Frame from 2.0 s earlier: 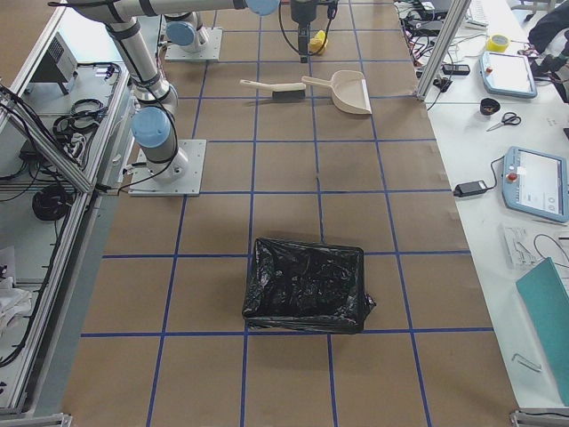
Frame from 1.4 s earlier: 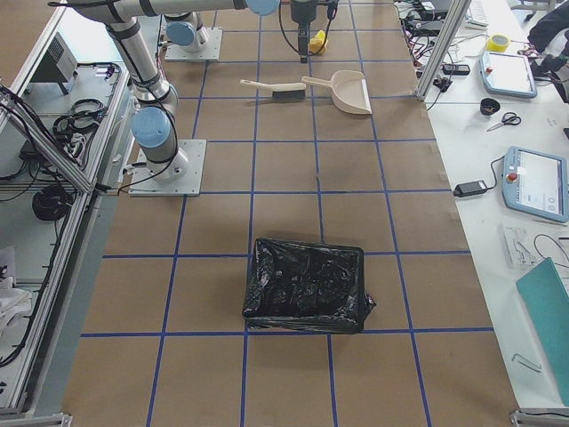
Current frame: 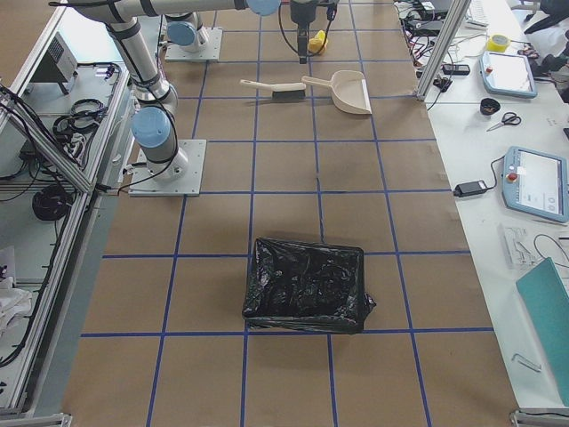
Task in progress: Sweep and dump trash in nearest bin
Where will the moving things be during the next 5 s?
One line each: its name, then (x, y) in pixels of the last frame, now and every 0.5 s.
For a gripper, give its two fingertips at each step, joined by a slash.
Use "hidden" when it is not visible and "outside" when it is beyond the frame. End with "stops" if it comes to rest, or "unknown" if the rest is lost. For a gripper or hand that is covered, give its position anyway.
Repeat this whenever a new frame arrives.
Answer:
robot's left gripper: outside outside outside outside outside/(310, 3) (314, 5)/(316, 16) (322, 29)/(323, 41) (321, 57)/(320, 69) (314, 74)/(312, 87) (311, 83)/(310, 92) (310, 85)/(309, 90)
robot's right gripper: (305, 47)/(303, 64) (300, 43)/(299, 60) (284, 43)/(284, 58) (276, 55)/(276, 70) (267, 71)/(268, 86) (262, 80)/(264, 94) (255, 83)/(257, 95) stops

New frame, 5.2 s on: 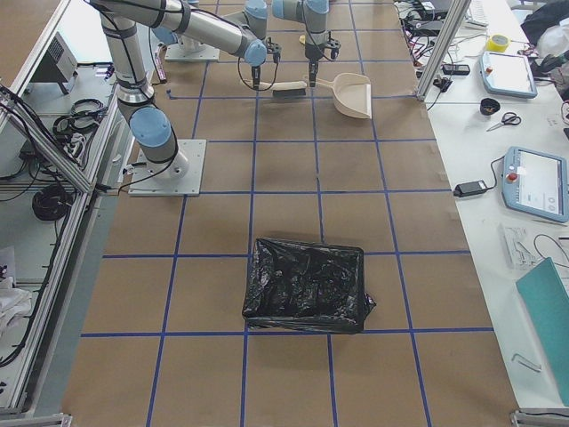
beige hand brush: (279, 88) (279, 88) (279, 86) (279, 83) (281, 77) (285, 65) (289, 53) (292, 48) (294, 44) (298, 41) (305, 38)
beige dustpan: (347, 93) (367, 62) (358, 40) (345, 18) (334, 6) (327, 11) (319, 16) stops
orange-yellow potato-like lump: hidden (317, 48) (317, 48) (317, 48) (317, 48) (317, 48) (317, 48) (317, 48) (317, 48) (322, 46) (331, 42)
tan bread piece: (308, 41) (308, 41) (308, 41) (308, 41) (308, 41) (308, 41) (308, 41) (308, 41) (309, 41) (312, 39) (316, 33)
robot's left gripper: (312, 83)/(311, 88) (329, 54)/(328, 59) (334, 14)/(332, 18) outside outside outside outside (317, 0)/(312, 0) stops
robot's right gripper: (255, 87)/(255, 90) (255, 85)/(255, 89) (259, 77)/(256, 81) (260, 72)/(256, 75) (264, 62)/(260, 65) (271, 47)/(267, 49) (275, 37)/(271, 39) (278, 34)/(274, 36) stops

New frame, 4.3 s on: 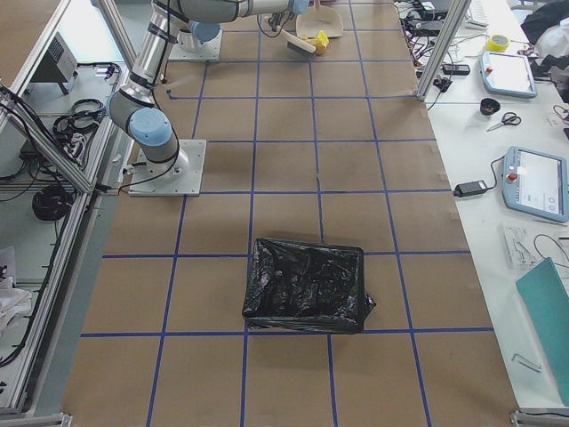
beige hand brush: (296, 42) (303, 39) (310, 36) (317, 33) (316, 32) (318, 32) (330, 36) (342, 39) (339, 37) (330, 32) (320, 25)
yellow sponge: (322, 37) (325, 33) (329, 28) (332, 23) (332, 23) (332, 22) hidden hidden hidden hidden (329, 14)
orange-yellow potato-like lump: (318, 48) (328, 43) (337, 39) (347, 34) (351, 35) (353, 35) (352, 34) (351, 33) (349, 29) (346, 25) (339, 20)
tan bread piece: (310, 41) (314, 35) (318, 29) (322, 23) hidden hidden hidden hidden hidden hidden hidden
robot's right gripper: (277, 30)/(274, 33) (276, 31)/(275, 35) (279, 33)/(280, 38) (287, 32)/(289, 36) (284, 25)/(283, 29) (296, 27)/(295, 31) (325, 28)/(323, 32) (326, 33)/(324, 37) (320, 40)/(320, 44) (315, 41)/(316, 45) (297, 28)/(300, 32)

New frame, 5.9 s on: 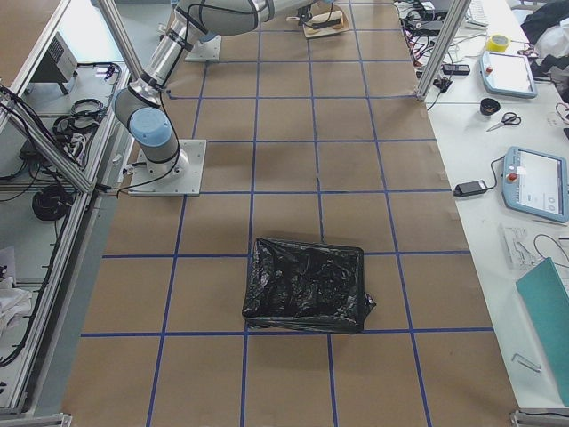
beige hand brush: (318, 22) (311, 41) (304, 57) (295, 66) (285, 76) (282, 80) (279, 83) (278, 85) stops
beige dustpan: (325, 19) (328, 10) (330, 4) hidden hidden hidden hidden hidden hidden hidden hidden
orange-yellow potato-like lump: (337, 20) (337, 13) (337, 7) hidden hidden hidden hidden hidden hidden hidden hidden
robot's left gripper: outside (316, 1)/(310, 1) outside outside outside outside outside outside outside outside outside
robot's right gripper: (298, 24)/(300, 28) (294, 35)/(294, 39) (276, 57)/(276, 61) (261, 71)/(261, 75) (258, 75)/(258, 79) (257, 75)/(257, 79) (254, 79)/(254, 83) stops

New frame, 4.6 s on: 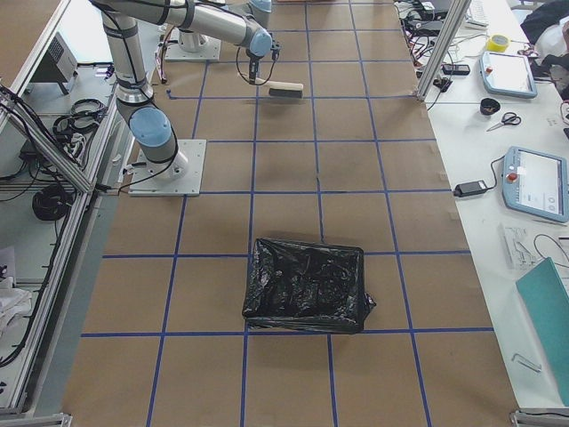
robot's left gripper: outside outside outside outside outside outside outside outside outside outside/(324, 1) (315, 31)/(315, 36)
robot's right gripper: (252, 82)/(251, 86) (252, 82)/(252, 86) (253, 81)/(252, 87) (256, 77)/(255, 84) (277, 56)/(277, 65) (292, 21)/(293, 35) (293, 18)/(293, 33) (300, 33)/(300, 50) (291, 46)/(289, 64) (299, 46)/(299, 62) (302, 47)/(302, 63)

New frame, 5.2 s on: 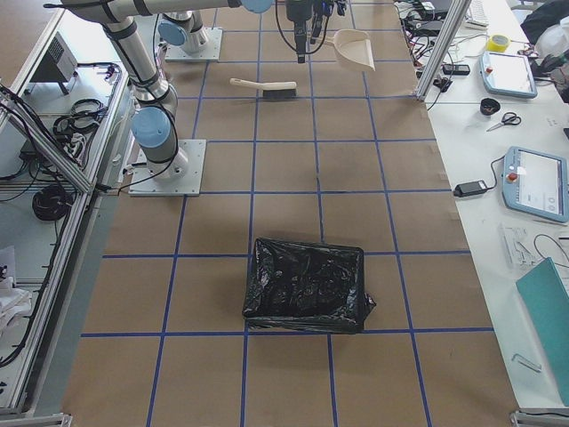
beige dustpan: (349, 48) (337, 74) (338, 88) (338, 91) stops
robot's left gripper: (310, 42)/(310, 46) (299, 66)/(299, 71) (301, 77)/(300, 82) (303, 79)/(301, 84) (302, 79)/(301, 84) (302, 80)/(301, 85) (302, 82)/(301, 87) (301, 78)/(300, 89) (310, 60)/(311, 73) (325, 20)/(328, 30) outside

